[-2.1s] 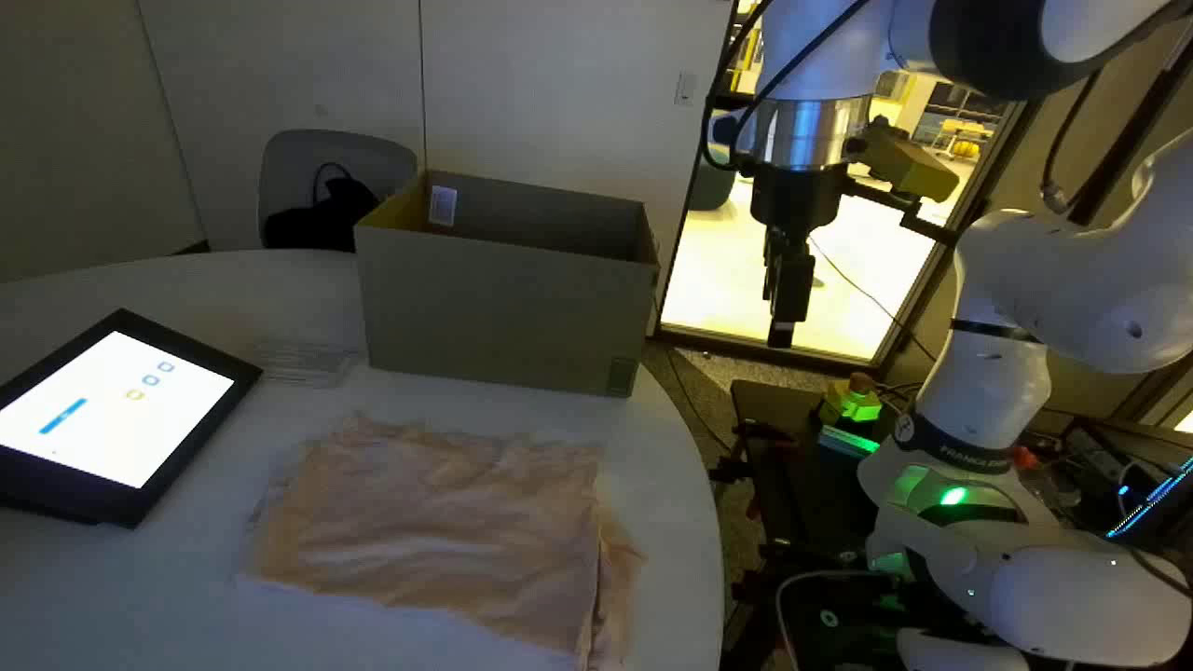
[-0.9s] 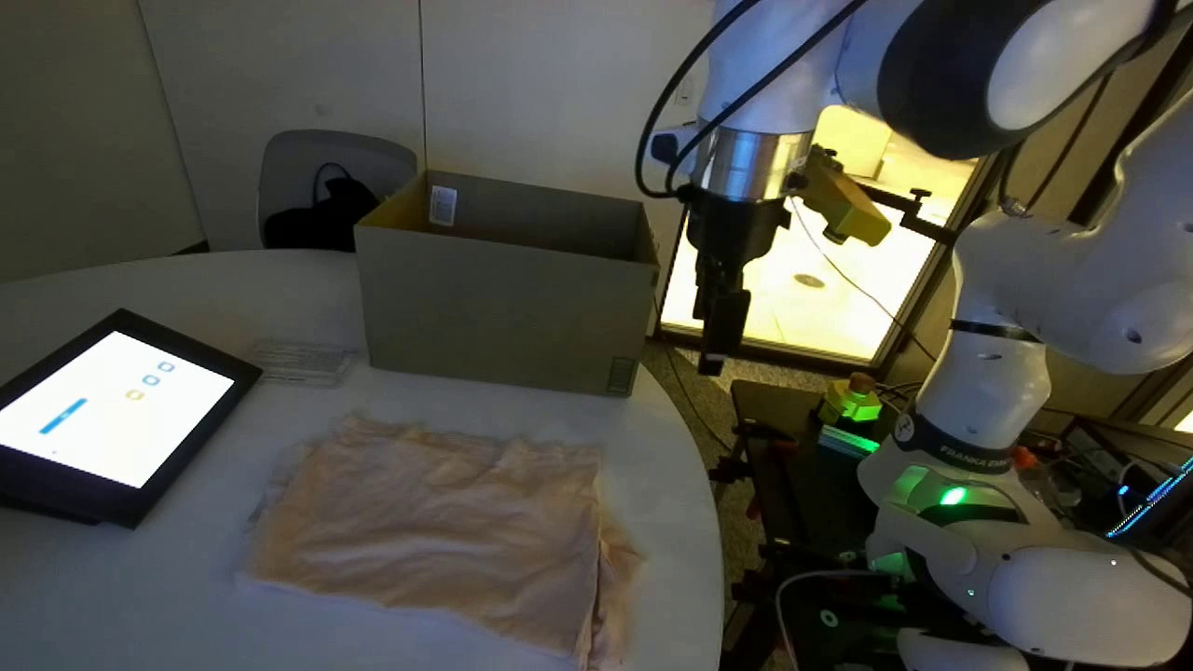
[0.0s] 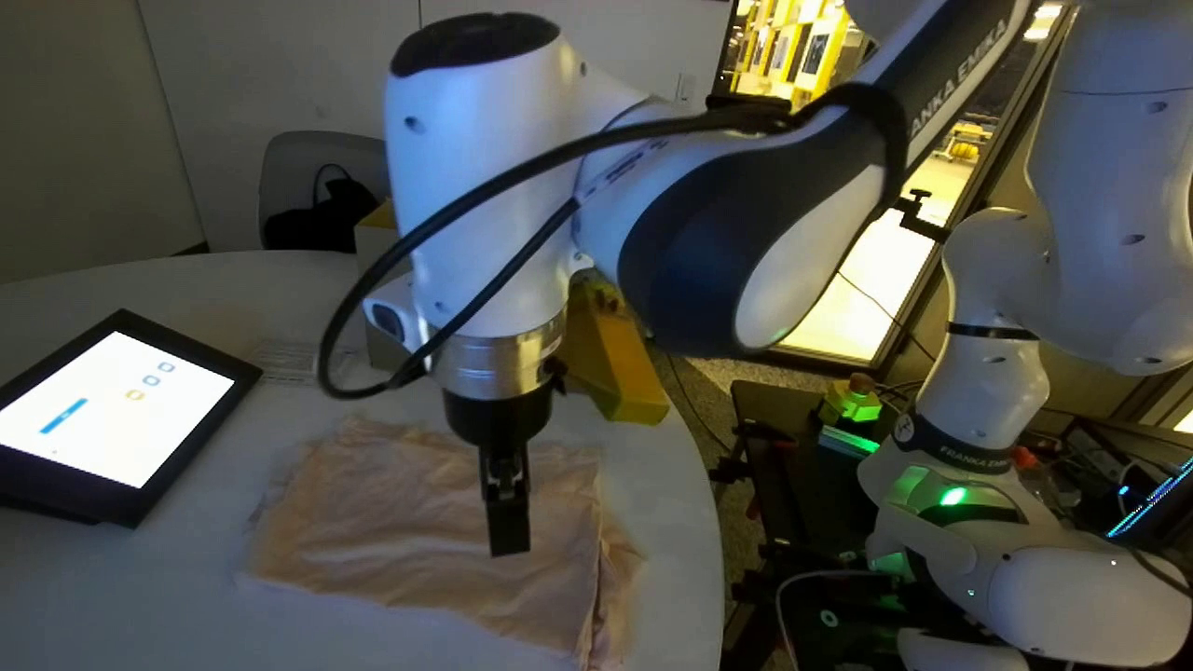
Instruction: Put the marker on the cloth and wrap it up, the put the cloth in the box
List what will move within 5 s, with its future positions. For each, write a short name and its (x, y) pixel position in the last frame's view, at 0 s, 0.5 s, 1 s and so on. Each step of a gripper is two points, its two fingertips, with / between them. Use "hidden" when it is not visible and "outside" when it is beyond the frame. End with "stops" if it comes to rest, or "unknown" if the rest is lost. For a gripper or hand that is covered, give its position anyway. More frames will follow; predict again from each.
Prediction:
black and white marker: hidden hidden hidden hidden hidden hidden hidden hidden (401, 639) (422, 584) (448, 533)
gripper: (500, 454)/(507, 540) (403, 554)/(399, 664) (367, 622)/outside (356, 663)/outside outside outside outside outside (389, 668)/outside (432, 572)/(430, 585) (449, 503)/(447, 514)

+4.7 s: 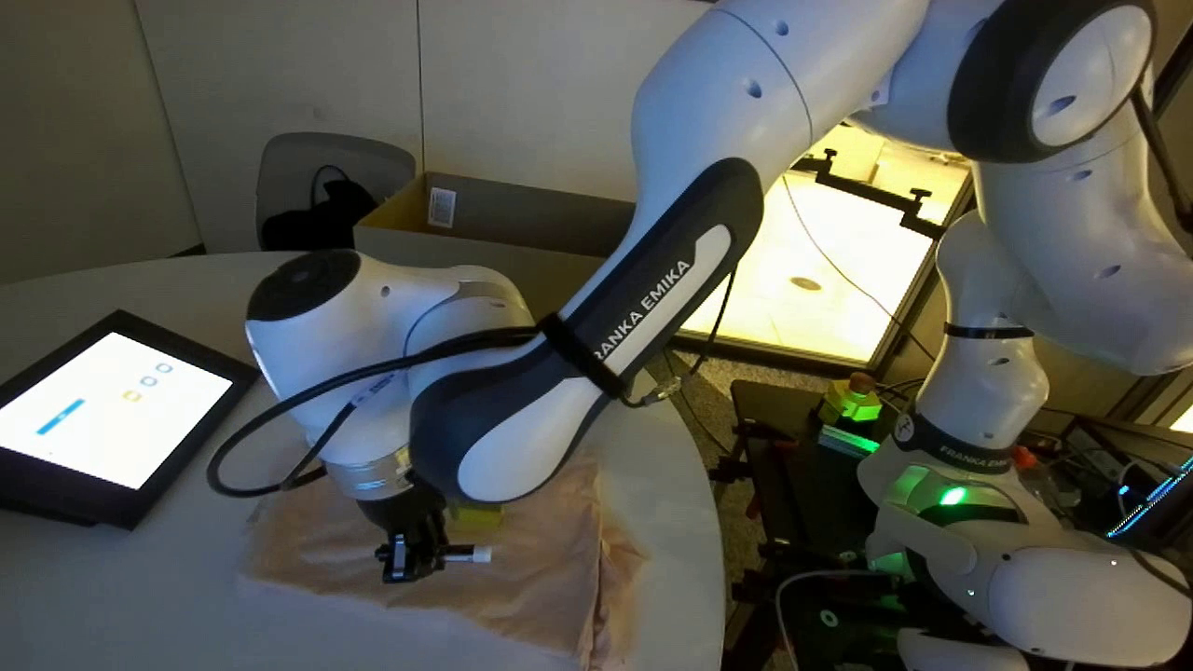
black and white marker: (434, 554) (454, 523) (472, 496) (475, 501) (471, 510) stops
gripper: (438, 547)/(435, 559) (459, 491)/(457, 502) (476, 491)/(474, 501) (477, 493)/(474, 503) (476, 502)/(471, 516) (482, 482)/(461, 535) (519, 486)/(489, 551) (571, 530)/(573, 600) (586, 537)/(618, 600) (573, 557)/(626, 613) (572, 604)/(640, 662)

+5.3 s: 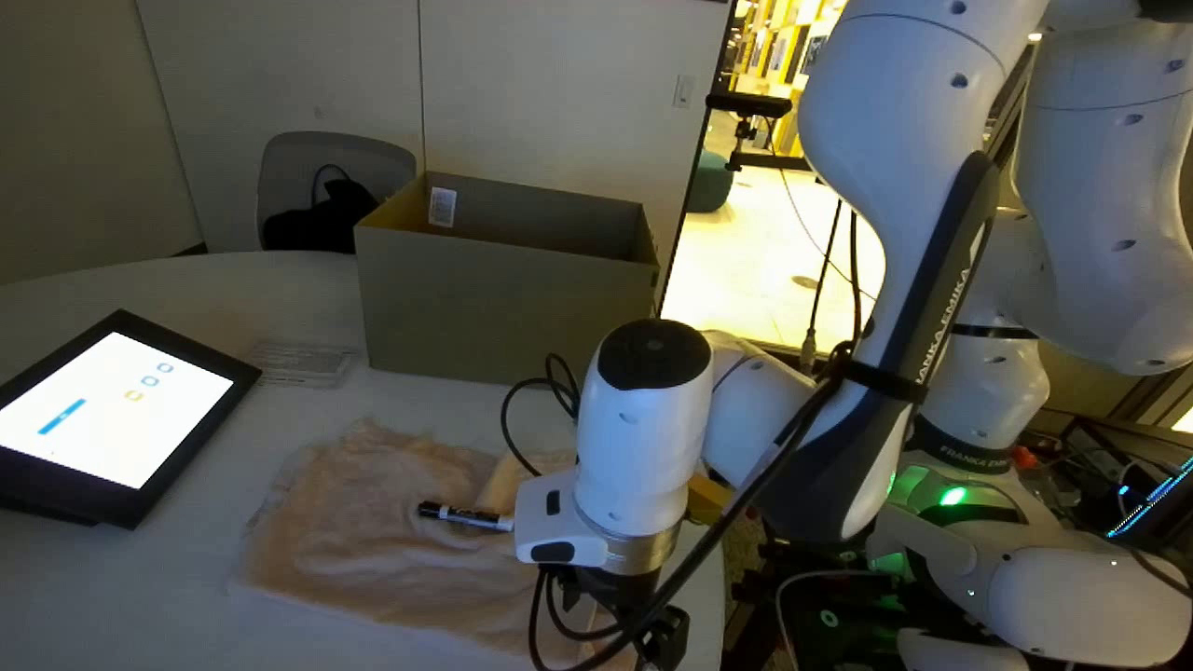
peach cloth: (442, 541) (442, 541) (442, 541) (439, 541) (431, 538) (420, 525) (415, 508) (412, 495) stops
gripper: (572, 607)/(638, 664) (562, 609)/(626, 663) (555, 609)/(613, 666) (554, 619)/(576, 645) (542, 611)/(544, 615) (508, 546)/(509, 550) (496, 464)/(496, 467) (510, 429)/(508, 431) (533, 441)/(518, 451) (558, 443)/(512, 472) (587, 457)/(537, 493)

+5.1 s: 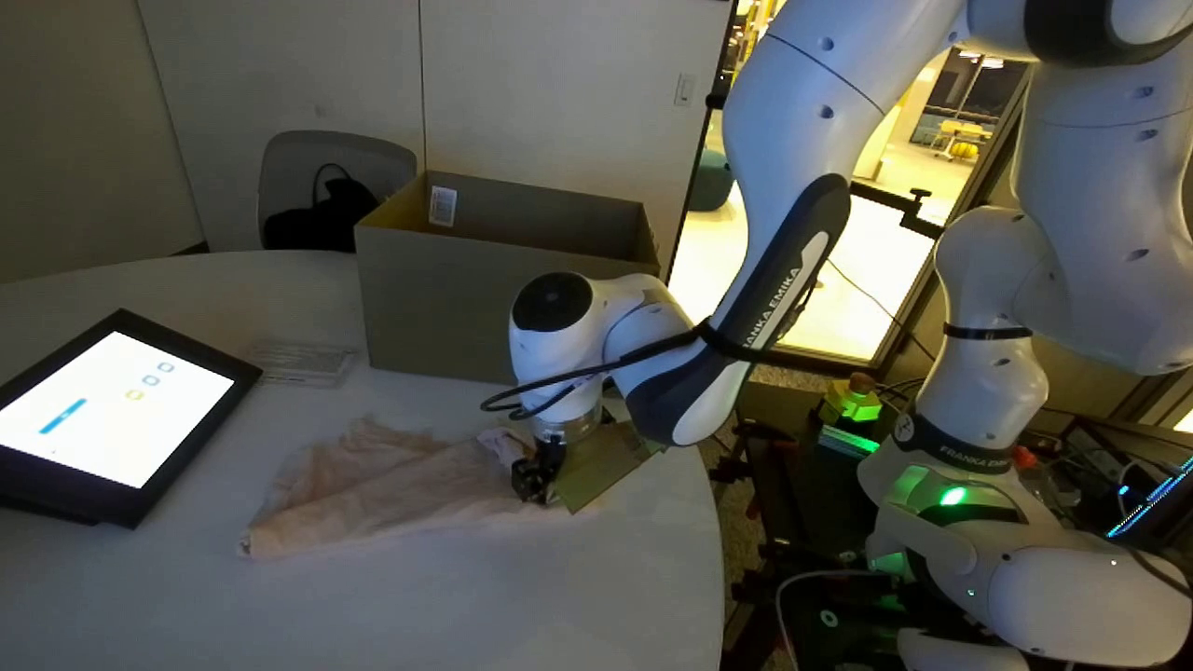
peach cloth: (418, 490) (425, 490) (432, 490) (428, 490) (406, 490) (392, 492) (384, 495) (382, 500) (387, 506) (400, 512) (406, 514)
gripper: (591, 460)/(542, 495) (602, 475)/(551, 502) (601, 485)/(562, 502) (576, 491)/(567, 496) (546, 483)/(536, 488) (508, 485)/(498, 490) (451, 515)/(441, 520) (441, 530)/(417, 543) (479, 552)/(427, 607) (507, 588)/(467, 661) (497, 544)/(461, 616)

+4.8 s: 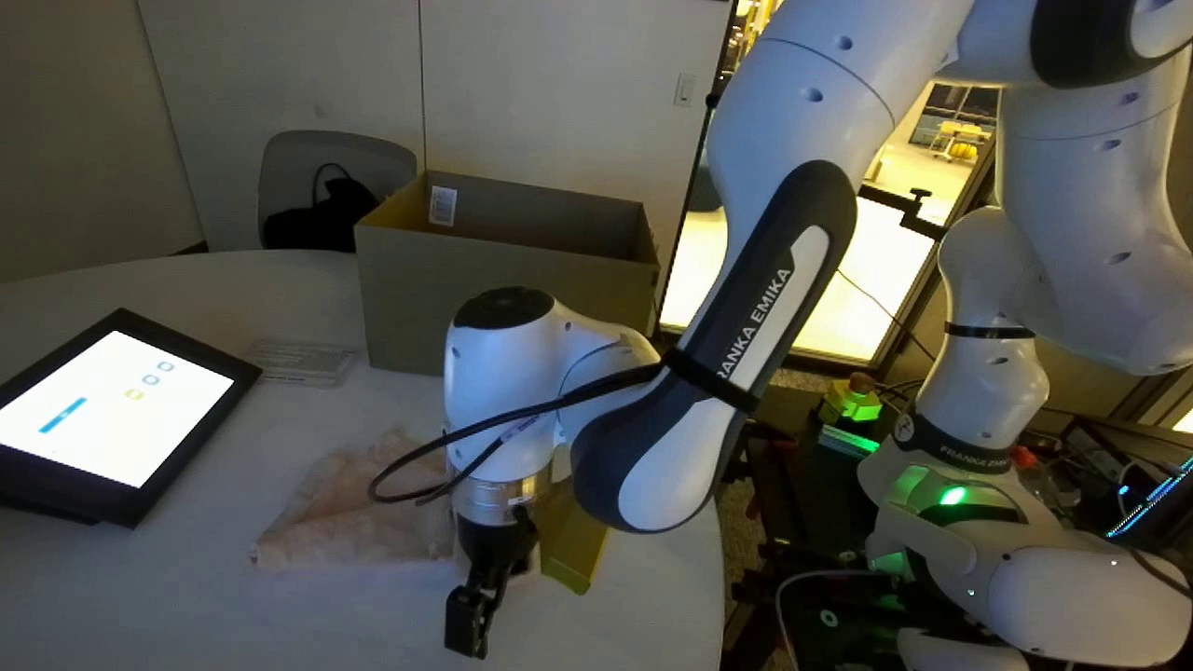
peach cloth: (406, 514) (406, 514) (406, 514) (406, 514) (406, 514) (408, 514) (408, 512) (410, 509) (430, 513) (439, 517) (440, 519)
gripper: (514, 576)/(477, 649) (455, 482)/(415, 549) (400, 454)/(365, 520) (370, 447)/(365, 507) (355, 449)/(370, 497) (348, 454)/(375, 494) (354, 459)/(378, 486) (379, 478)/(384, 483) (411, 487)/(417, 492) (430, 489)/(435, 493) (418, 480)/(425, 484)

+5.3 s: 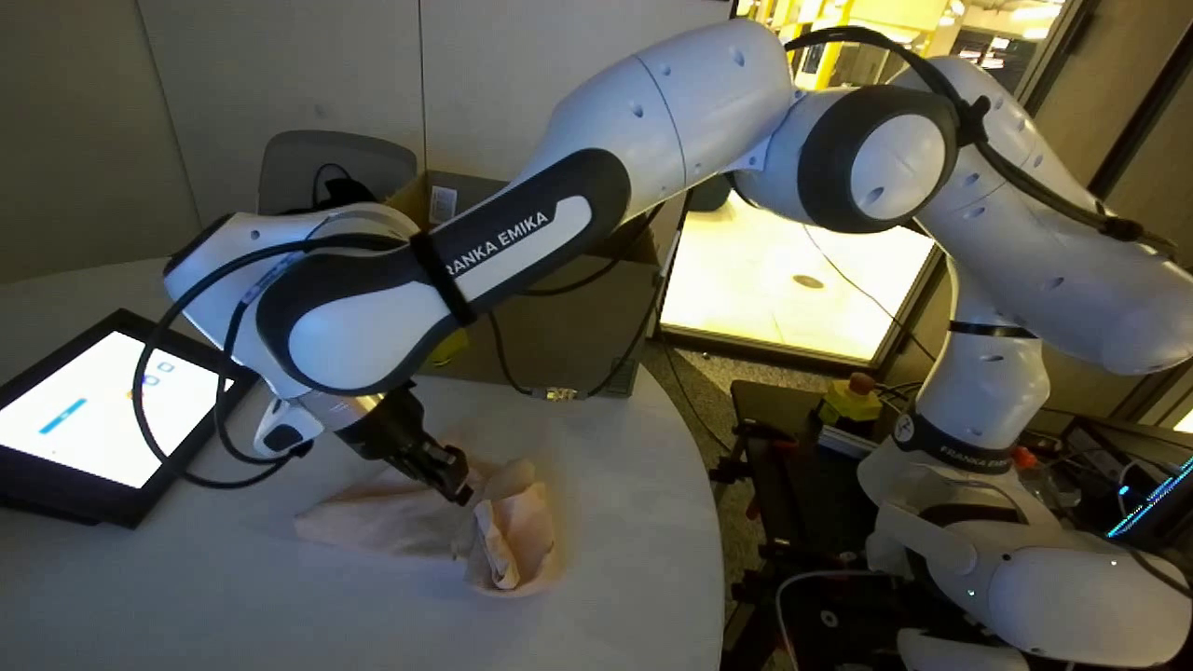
peach cloth: (440, 520) (435, 521) (433, 519) (434, 516) (434, 516) (433, 516) (428, 514) (425, 514) (422, 513) (421, 505) (423, 490)
gripper: (458, 491)/(466, 493) (516, 542)/(522, 544) (493, 544)/(530, 558) (513, 502)/(575, 532) (504, 489)/(565, 523) (459, 503)/(526, 526) (437, 509)/(504, 516) (435, 517)/(499, 519) (450, 516)/(476, 518) (449, 505)/(458, 508) (444, 427)/(451, 434)

